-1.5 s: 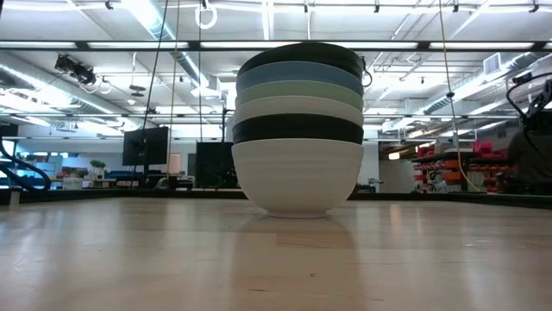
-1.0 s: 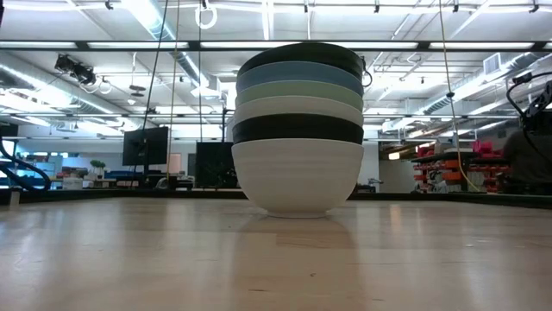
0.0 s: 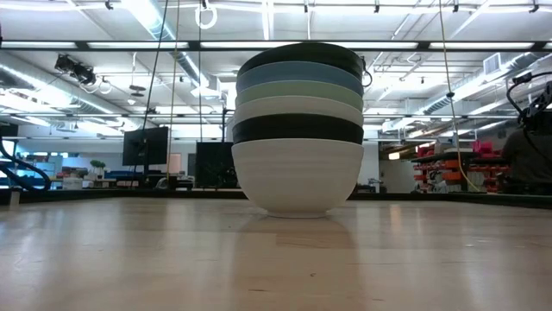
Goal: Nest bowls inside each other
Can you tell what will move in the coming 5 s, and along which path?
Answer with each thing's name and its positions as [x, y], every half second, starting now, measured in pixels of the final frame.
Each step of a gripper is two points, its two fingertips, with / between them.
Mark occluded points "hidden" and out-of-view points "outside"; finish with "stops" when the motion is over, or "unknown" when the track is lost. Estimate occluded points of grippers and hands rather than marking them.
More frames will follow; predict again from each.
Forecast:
left gripper: outside outside outside [83, 40]/[52, 0] [107, 67]/[82, 3] [121, 90]/[119, 37] [123, 105]/[135, 67] [125, 76]/[120, 22] [123, 64]/[105, 2] [123, 67]/[103, 4] [123, 70]/[101, 5]
right gripper: outside outside outside [550, 0]/[521, 17] [513, 6]/[483, 54] [457, 29]/[455, 82] [431, 63]/[447, 100] [446, 11]/[447, 73] [469, 0]/[455, 59] [462, 12]/[454, 68] [456, 23]/[453, 78]

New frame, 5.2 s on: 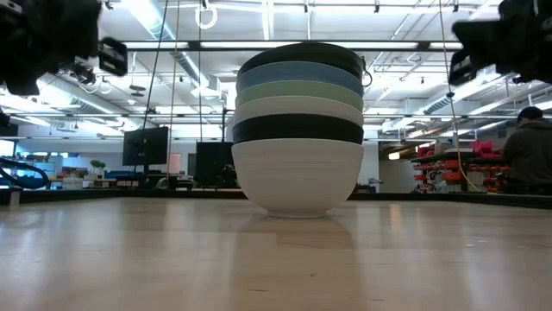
left gripper: [122, 71]/[100, 6] [121, 108]/[117, 58] [119, 120]/[118, 74] stops
right gripper: [453, 28]/[453, 82] [443, 57]/[451, 99] stops

